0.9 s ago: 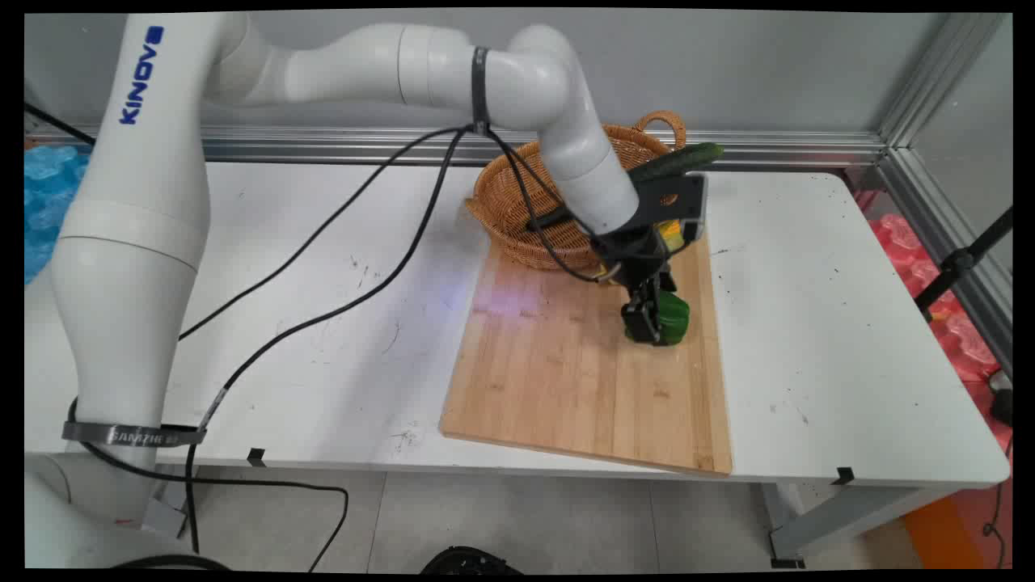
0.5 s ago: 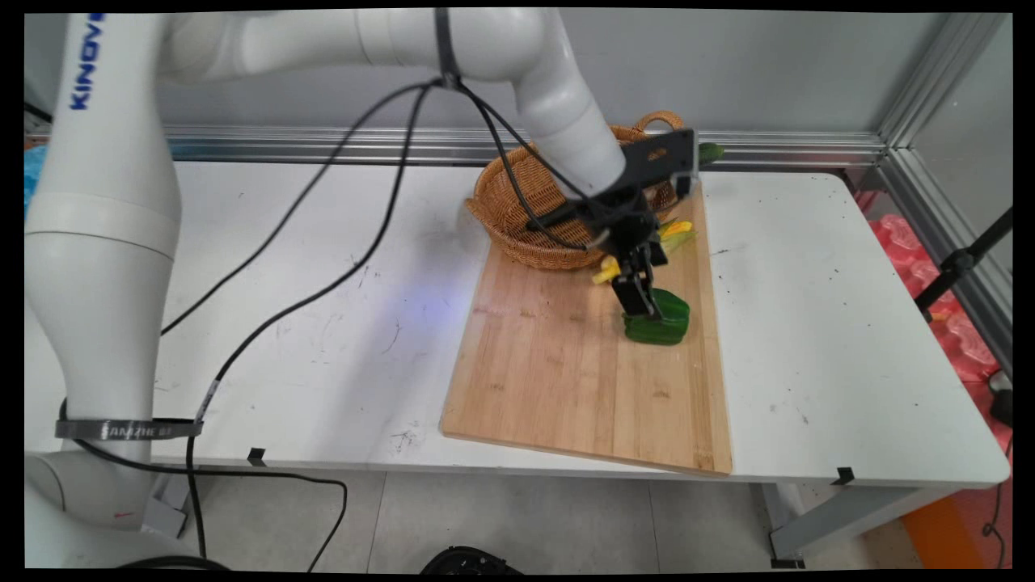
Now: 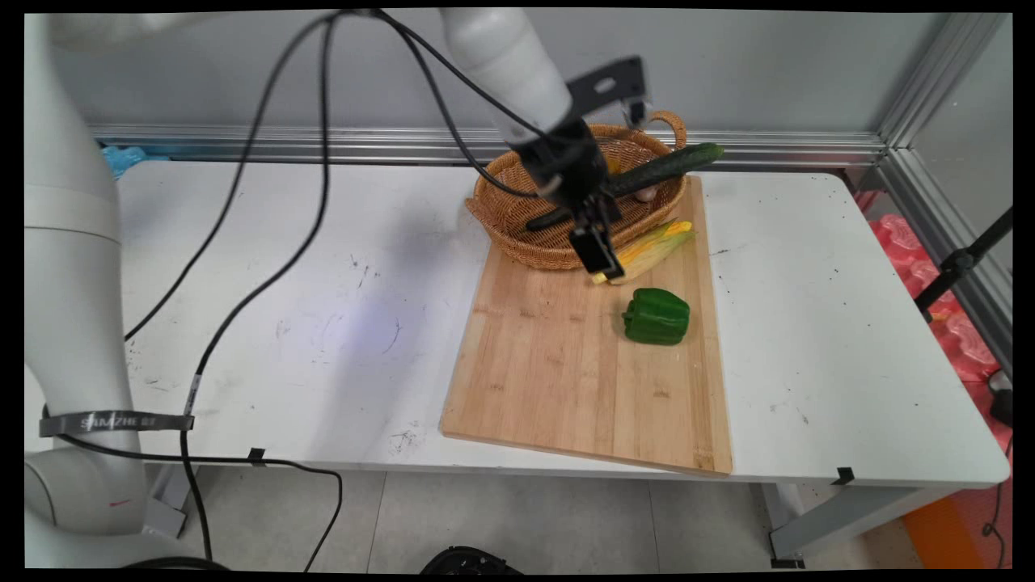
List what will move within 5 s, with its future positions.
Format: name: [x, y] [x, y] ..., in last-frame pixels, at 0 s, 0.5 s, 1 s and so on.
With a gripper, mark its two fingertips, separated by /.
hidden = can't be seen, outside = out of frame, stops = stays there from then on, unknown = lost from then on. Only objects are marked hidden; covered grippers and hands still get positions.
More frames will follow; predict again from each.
long dark green cucumber: [627, 183] [627, 183] [627, 183] [627, 183] [627, 183] [627, 183] [627, 181] [628, 162] [641, 152] [638, 192] [615, 261]
black two-finger gripper: [606, 281]/[619, 252] [549, 216]/[563, 196] [539, 169]/[546, 157] [558, 158]/[561, 147] [602, 187]/[598, 169] [625, 208]/[613, 179] [625, 202]/[615, 176] [628, 185]/[619, 157] [637, 179]/[628, 148] [623, 221]/[621, 186] [588, 288]/[596, 252]

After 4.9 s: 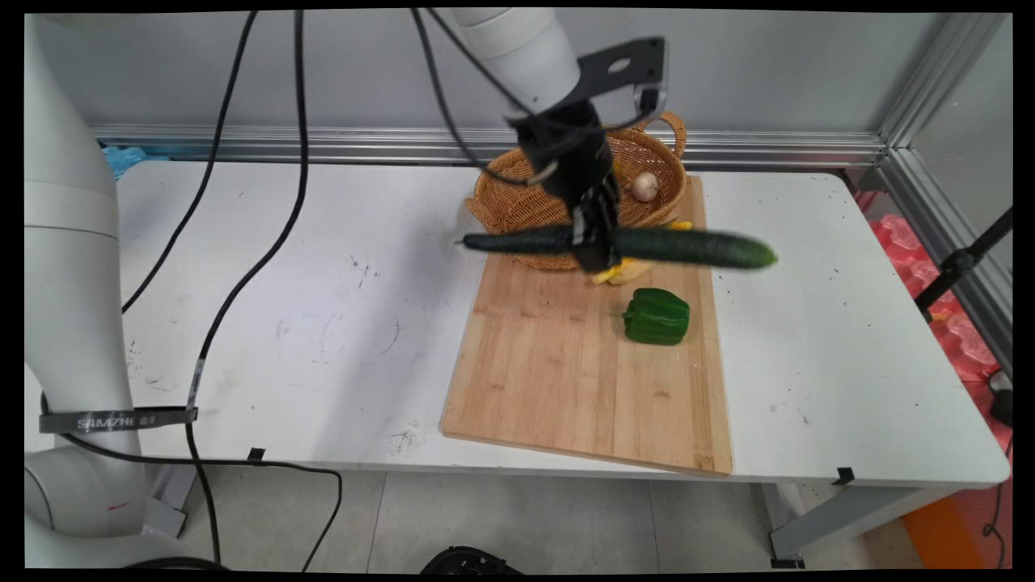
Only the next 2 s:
long dark green cucumber: [621, 244] [597, 306] [589, 338] [582, 368] [577, 390]
black two-finger gripper: [597, 272]/[603, 236] [563, 332]/[576, 297] [554, 362]/[569, 327] [547, 389]/[564, 355] [542, 409]/[560, 375]

